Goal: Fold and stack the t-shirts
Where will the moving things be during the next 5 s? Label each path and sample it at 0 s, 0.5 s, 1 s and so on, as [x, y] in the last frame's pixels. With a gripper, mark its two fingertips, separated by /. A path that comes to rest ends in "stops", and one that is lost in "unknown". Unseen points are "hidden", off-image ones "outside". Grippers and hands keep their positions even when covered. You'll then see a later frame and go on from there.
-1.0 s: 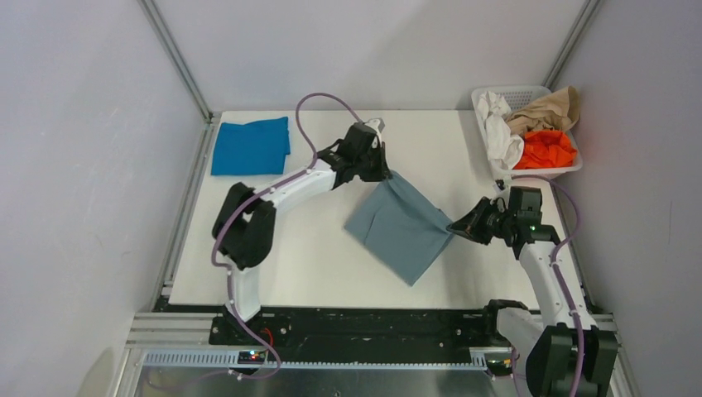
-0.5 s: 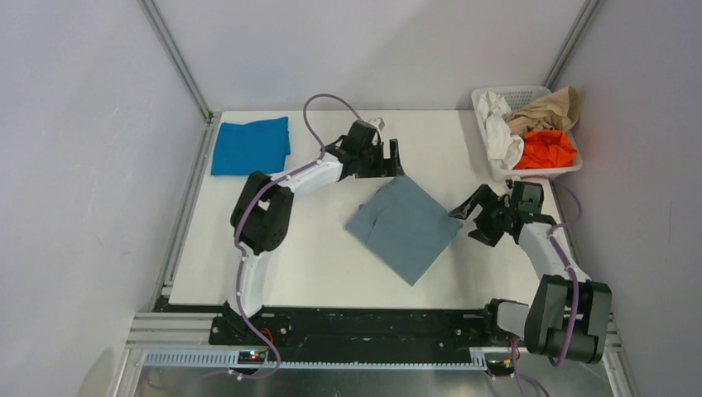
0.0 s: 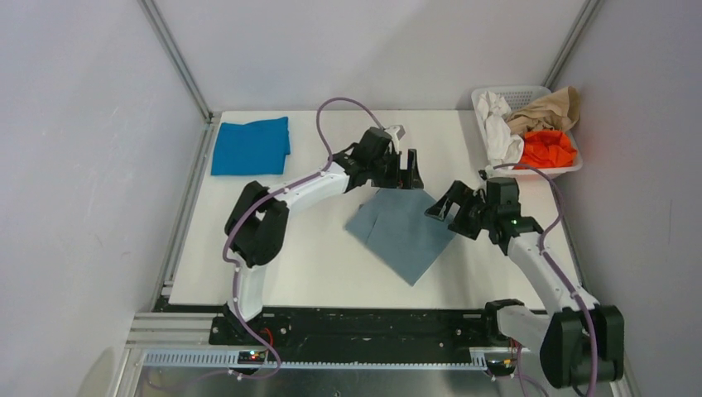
grey-blue t-shirt: [404, 228] [398, 226] [393, 223] [392, 222] [393, 222] [394, 226] [394, 229] [394, 230] [394, 230] [381, 225] [320, 181]
robot's left gripper: [396, 184]/[421, 185] [376, 203]/[402, 202] [350, 205]/[378, 203] [328, 243]/[353, 241] [358, 253]/[359, 253] [352, 256]/[352, 256] [335, 262]/[359, 262] [336, 222]/[363, 218] [357, 226]/[379, 224] [358, 217]/[358, 217] [298, 161]/[298, 161]
robot's right gripper: [427, 212]/[448, 225] [422, 199]/[440, 215] [416, 177]/[439, 189] [424, 234]/[449, 242] [424, 259]/[436, 263] [442, 258]/[442, 258] [431, 258]/[451, 267] [449, 228]/[474, 240] stops

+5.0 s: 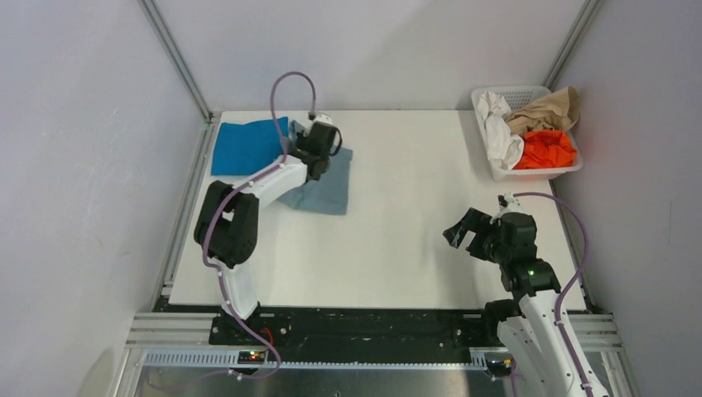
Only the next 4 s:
grey-blue t-shirt: [314, 177] [276, 131] [273, 124] [271, 119] [267, 115] [263, 114] [257, 135] [249, 138] [245, 138]
robot's left gripper: [293, 157]/[293, 157] [265, 111]/[265, 111] [261, 97]/[261, 97] [260, 93]/[260, 93] [257, 89]/[257, 89] [246, 93]/[246, 93] [236, 115]/[238, 115] [207, 113]/[236, 111] [257, 126]/[290, 120]

